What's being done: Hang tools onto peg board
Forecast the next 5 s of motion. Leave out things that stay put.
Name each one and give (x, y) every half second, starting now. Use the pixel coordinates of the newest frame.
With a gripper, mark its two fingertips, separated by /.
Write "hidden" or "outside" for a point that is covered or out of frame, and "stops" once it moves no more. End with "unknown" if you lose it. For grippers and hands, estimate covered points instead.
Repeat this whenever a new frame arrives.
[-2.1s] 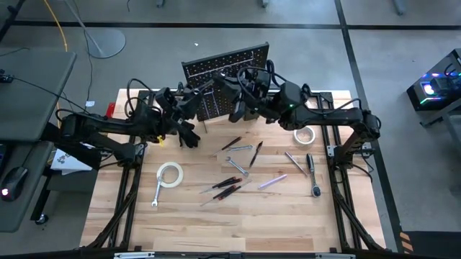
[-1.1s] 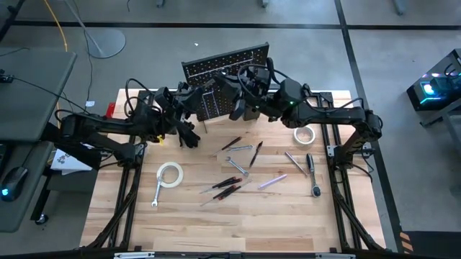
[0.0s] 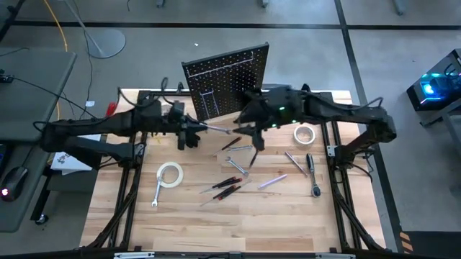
silver combination wrench: (215, 128) (225, 136) (228, 138) (229, 137) (223, 128) (211, 111) (205, 108) (202, 111) (201, 113) (201, 112) (203, 118)
robot's left gripper: (208, 127)/(208, 127) (216, 135)/(216, 135) (216, 135)/(216, 135) (214, 134)/(215, 138) (214, 131)/(214, 137) (207, 110)/(208, 116) (201, 104)/(202, 110) (203, 106)/(202, 113) (206, 111)/(206, 112) (205, 107)/(205, 108) (210, 139)/(210, 139)
robot's right gripper: (233, 131)/(234, 124) (228, 141)/(228, 134) (226, 142)/(226, 139) (232, 141)/(232, 141) (222, 126)/(222, 126) (212, 113)/(212, 113) (206, 116)/(206, 116) (204, 120)/(204, 120) (204, 120)/(204, 120) (212, 116)/(213, 110) (235, 115)/(237, 108)

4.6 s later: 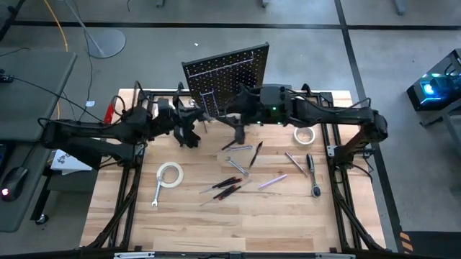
silver combination wrench: (201, 112) (204, 119) (206, 127) (208, 130) (210, 129) (210, 129) (209, 130) (209, 130) (208, 122) (207, 112) (206, 111)
robot's left gripper: (204, 109)/(204, 109) (212, 138)/(212, 138) (211, 128)/(211, 128) (212, 132)/(212, 132) (214, 129)/(214, 129) (213, 131)/(213, 131) (212, 129)/(212, 129) (212, 130)/(212, 130) (212, 124)/(212, 124) (206, 108)/(207, 109) (199, 102)/(203, 107)
robot's right gripper: (218, 117)/(220, 110) (235, 115)/(238, 108) (235, 115)/(237, 107) (235, 113)/(238, 106) stops

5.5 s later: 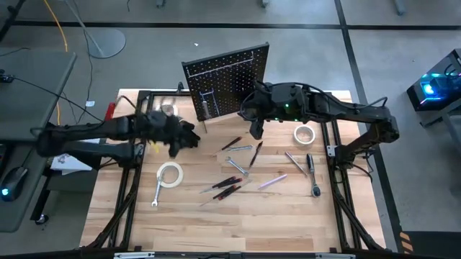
silver combination wrench: (157, 192) (157, 192) (157, 192) (157, 192) (157, 192) (157, 192) hidden hidden (210, 135) (209, 128) (208, 118)
robot's left gripper: (190, 139)/(192, 146) (199, 160)/(200, 168) (166, 185)/(171, 191) (151, 186)/(158, 190) (156, 190)/(163, 193) (162, 191)/(163, 192) (175, 194)/(175, 194) (202, 152)/(202, 152) (214, 138)/(214, 138) (213, 127)/(213, 127) (207, 113)/(208, 115)
robot's right gripper: (239, 113)/(241, 106) (256, 151)/(258, 144) (258, 163)/(260, 158) (253, 155)/(255, 149) (252, 151)/(254, 145) (252, 152)/(254, 146) (252, 149)/(254, 143) (241, 139)/(241, 133) (247, 132)/(248, 126) stops

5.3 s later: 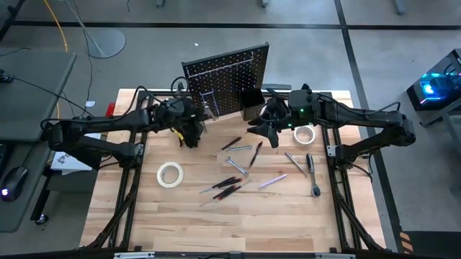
robot's left gripper: (203, 111)/(206, 115) (199, 146)/(203, 151) (212, 154)/(214, 160) (229, 162)/(229, 163) (228, 163)/(228, 163) (228, 161)/(228, 161) (228, 161)/(228, 161) (226, 157)/(226, 158) (230, 156)/(229, 164) (231, 163)/(228, 172) (232, 168)/(232, 169)
robot's right gripper: (248, 130)/(248, 124) (254, 137)/(255, 132) (250, 158)/(252, 154) (251, 172)/(252, 170) (244, 176)/(244, 176) stops

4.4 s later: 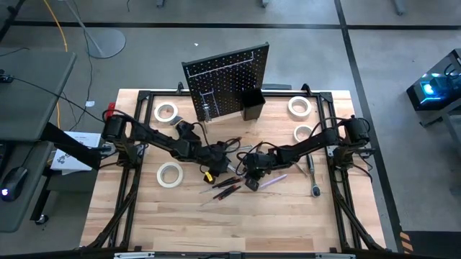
silver combination wrench: (234, 170) (234, 169) hidden hidden hidden (207, 127) (206, 127) (205, 126) (204, 123) (204, 119) (207, 111)
robot's left gripper: (231, 163)/(228, 172) (234, 166)/(232, 170) (226, 165)/(226, 165) (210, 166)/(210, 166) (205, 137)/(205, 137) (203, 133)/(203, 133) (198, 134)/(198, 134) (202, 131)/(202, 131) (201, 130)/(201, 130) (197, 118)/(197, 118) (196, 117)/(199, 121)
robot's right gripper: (246, 176)/(246, 176) (245, 175)/(245, 175) (246, 174)/(246, 174) (256, 157)/(256, 157) (256, 148)/(256, 148) stops

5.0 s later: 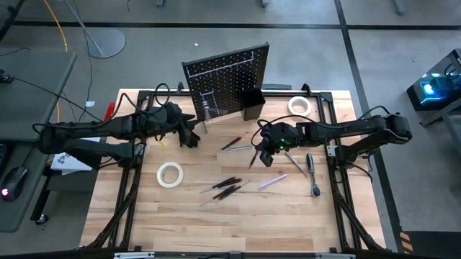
robot's left gripper: (196, 117)/(199, 121) (201, 142)/(204, 148) (215, 159)/(215, 160) (219, 160)/(219, 160) (219, 158)/(219, 158) (218, 153)/(218, 153) (223, 157)/(224, 158) stops
robot's right gripper: (255, 148)/(255, 148) (261, 151)/(263, 149) (256, 154)/(256, 154) (249, 146)/(249, 146) (249, 149)/(249, 149) (250, 161)/(250, 161) (254, 156)/(254, 156) (247, 147)/(247, 147) stops

